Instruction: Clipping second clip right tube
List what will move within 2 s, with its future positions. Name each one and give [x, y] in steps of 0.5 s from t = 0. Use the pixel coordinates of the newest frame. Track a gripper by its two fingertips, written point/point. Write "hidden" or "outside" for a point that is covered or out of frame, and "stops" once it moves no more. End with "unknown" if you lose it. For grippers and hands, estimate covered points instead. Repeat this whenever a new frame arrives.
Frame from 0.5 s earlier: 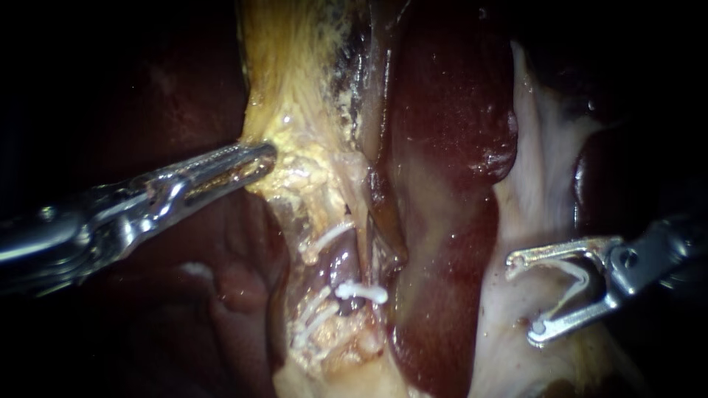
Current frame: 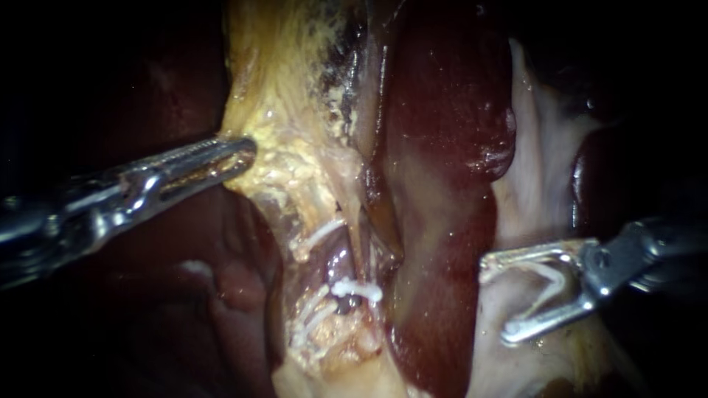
white surgical clip: [534, 291] [412, 262] [391, 264] [371, 266] [351, 269]
yellowish gallbladder: [300, 108] [285, 108] stops
left gripper: [256, 151]/[253, 142] [228, 147]/[226, 137] [226, 149]/[224, 139] stops
right gripper: [482, 262]/[504, 335] [365, 239]/[374, 297] [348, 244]/[354, 296] [332, 248]/[335, 294] [315, 253]/[315, 292]

